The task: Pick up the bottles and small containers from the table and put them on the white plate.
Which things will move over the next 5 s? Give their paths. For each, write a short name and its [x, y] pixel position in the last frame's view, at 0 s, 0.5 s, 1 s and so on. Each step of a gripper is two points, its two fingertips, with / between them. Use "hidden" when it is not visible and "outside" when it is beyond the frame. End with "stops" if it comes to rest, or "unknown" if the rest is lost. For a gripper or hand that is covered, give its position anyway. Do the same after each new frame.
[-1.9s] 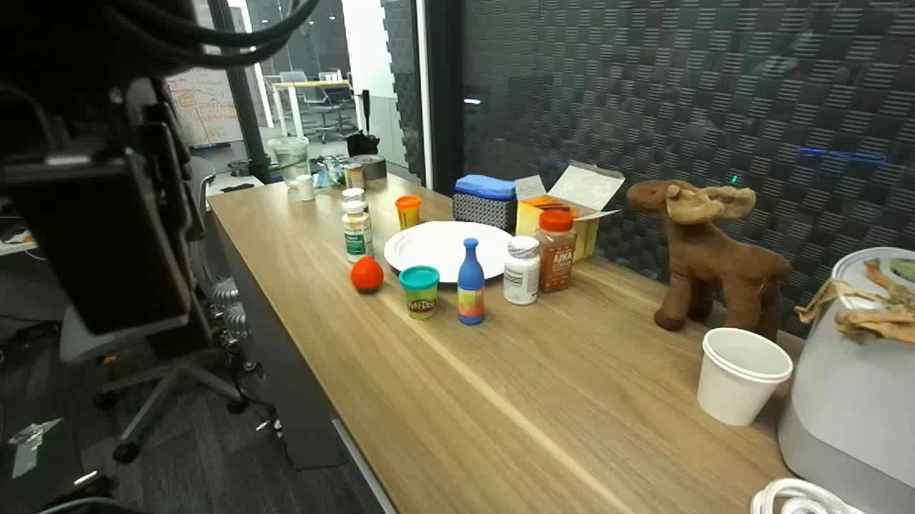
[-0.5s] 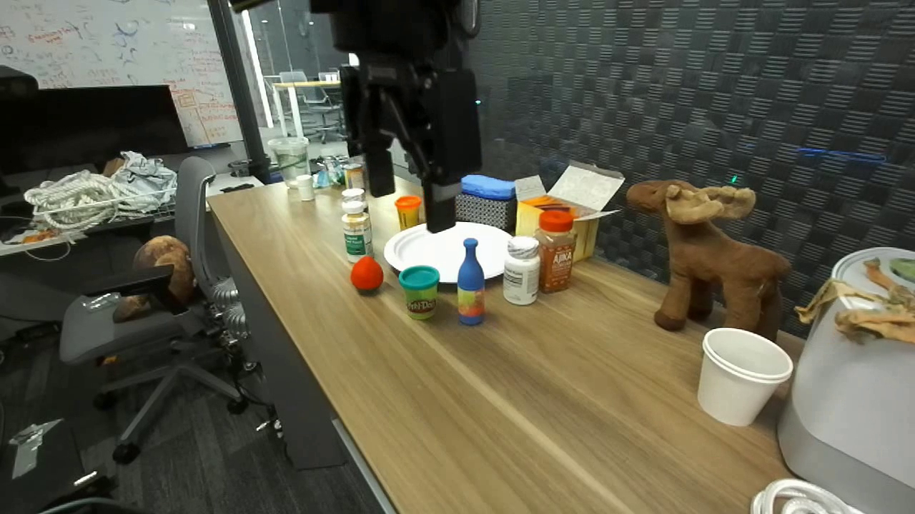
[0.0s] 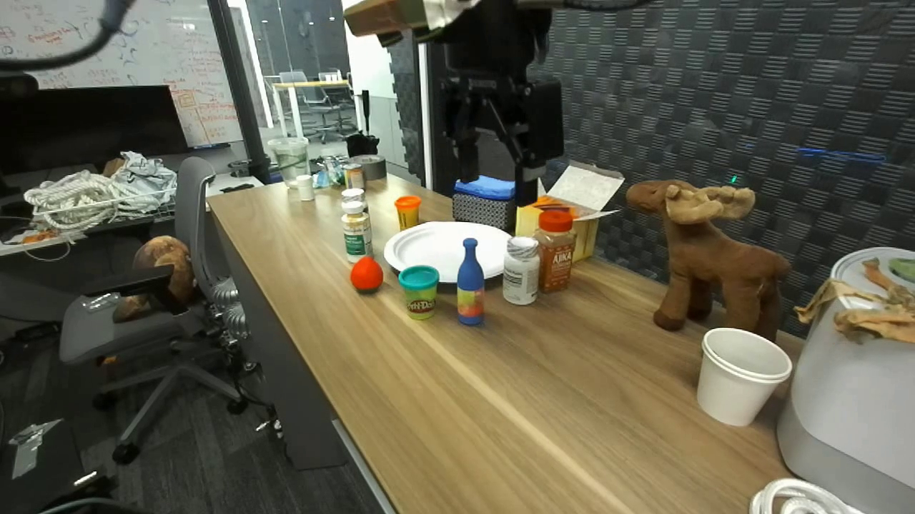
spice jar with red lid: [555, 251] [555, 251] [555, 251] [555, 251] [555, 251] [555, 229] [527, 208] [501, 203] [492, 212] [483, 220] [481, 221]
gripper: [528, 205]/[474, 185] [552, 216]/[501, 197] [552, 223]/[503, 204] [569, 235]/[524, 217] [565, 234]/[539, 224] [570, 217]/[543, 210] [540, 171]/[513, 169] [498, 189]/[474, 183] [485, 209]/[462, 202] [494, 203]/[472, 197] [492, 206]/[456, 197]

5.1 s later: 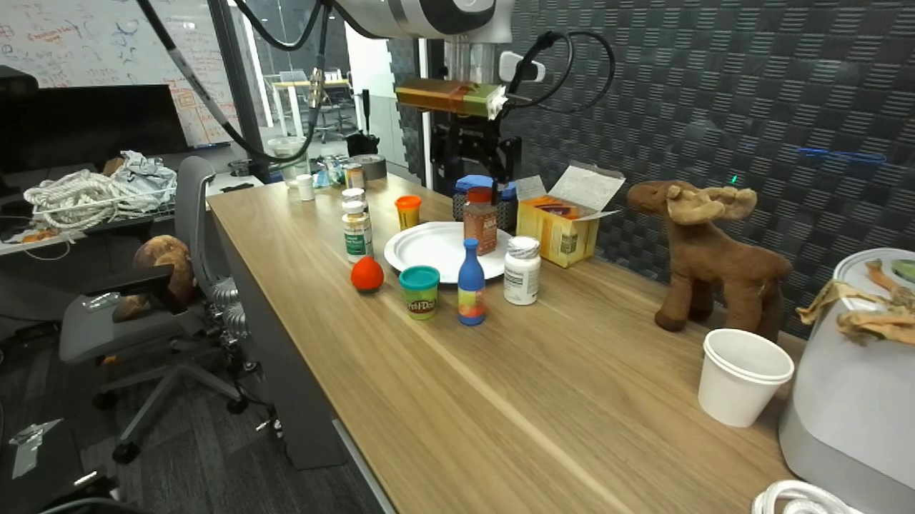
white pill bottle: [522, 271] [522, 271] [522, 271] [524, 272] [527, 273] [529, 273] [525, 255] [497, 235] [470, 232] [465, 238] [468, 243]
gripper: [495, 205]/[452, 194] [542, 181]/[488, 174] [551, 207]/[491, 197] [543, 259]/[485, 243] [555, 258]/[498, 243] [542, 264]/[514, 257] [543, 256]/[515, 250] [507, 219]/[481, 215] [476, 222]/[451, 219] [477, 233]/[451, 230] [482, 233]/[456, 229]

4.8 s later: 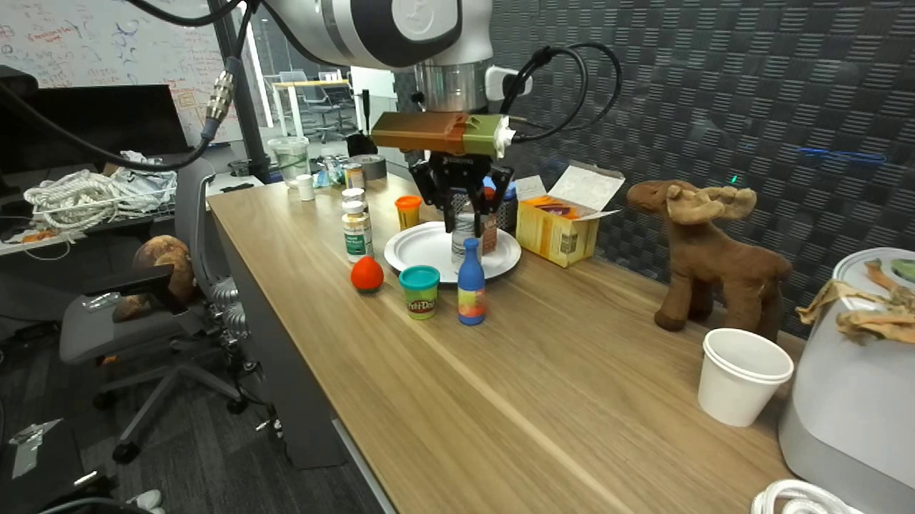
gripper: [479, 235]/[453, 231] [485, 233]/[459, 230] [498, 223]/[445, 218] [484, 183]/[429, 183] [430, 183]/[381, 181] [424, 191]/[384, 179] [433, 192]/[399, 176] [420, 208]/[389, 192] [420, 214]/[388, 200] [433, 218]/[399, 207] [429, 216]/[402, 208]

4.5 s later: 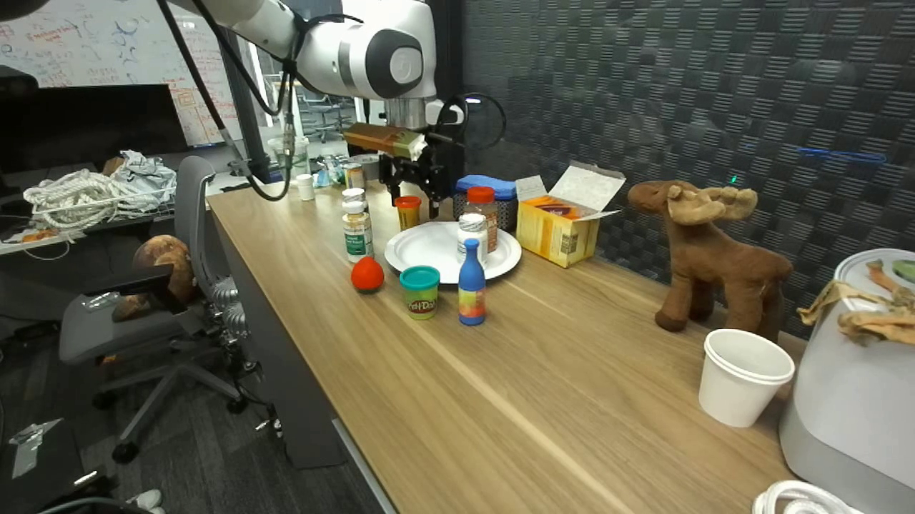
yellow tub with orange lid: [409, 213] [410, 197] [411, 182] [417, 178] [431, 196] [440, 208] [439, 208] stops
gripper: [433, 217]/[399, 207] [429, 216]/[402, 208] [426, 194]/[407, 191] [435, 173]/[414, 171] [453, 205]/[428, 202] [457, 211]/[433, 209] [456, 211]/[432, 209] [448, 207]/[423, 206] stops

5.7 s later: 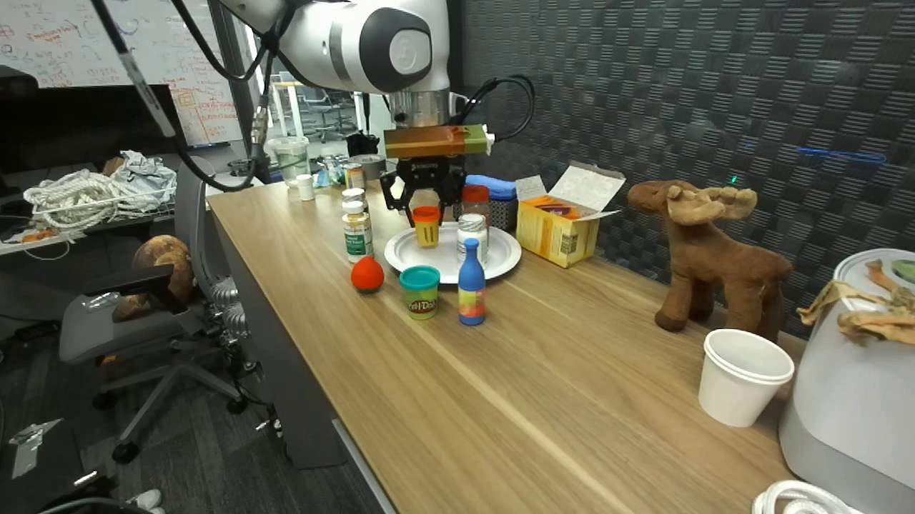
gripper: [439, 225]/[414, 228] [436, 231]/[411, 235] [436, 232]/[412, 235] [443, 225]/[420, 229] [451, 224]/[421, 230] [455, 199]/[409, 208] [448, 145]/[394, 150] [465, 125]/[406, 127] [430, 147]/[371, 145] [434, 151]/[377, 150] [411, 164]/[378, 160]

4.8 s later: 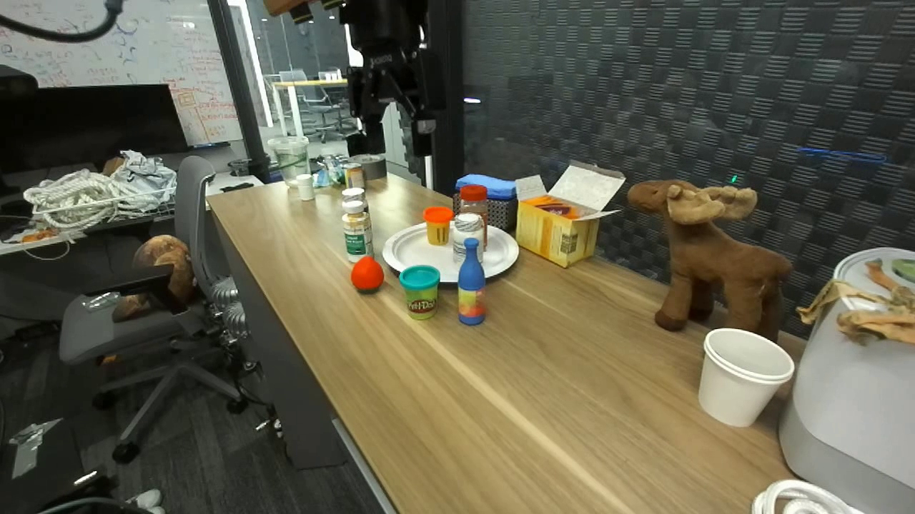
Play-Doh tub with teal lid: [420, 291] [420, 291] [420, 291] [420, 291] [420, 291] [420, 291] [420, 291] [421, 293] [429, 293] [427, 267] [425, 246]
gripper: [424, 156]/[381, 155] [409, 177]/[385, 169] [412, 175]/[387, 168] [415, 186]/[399, 176] [396, 223]/[394, 208] [412, 256]/[408, 229] [412, 283]/[408, 247] [410, 306]/[407, 267] [425, 304]/[421, 282] [426, 277]/[419, 260] [419, 239]/[411, 224]

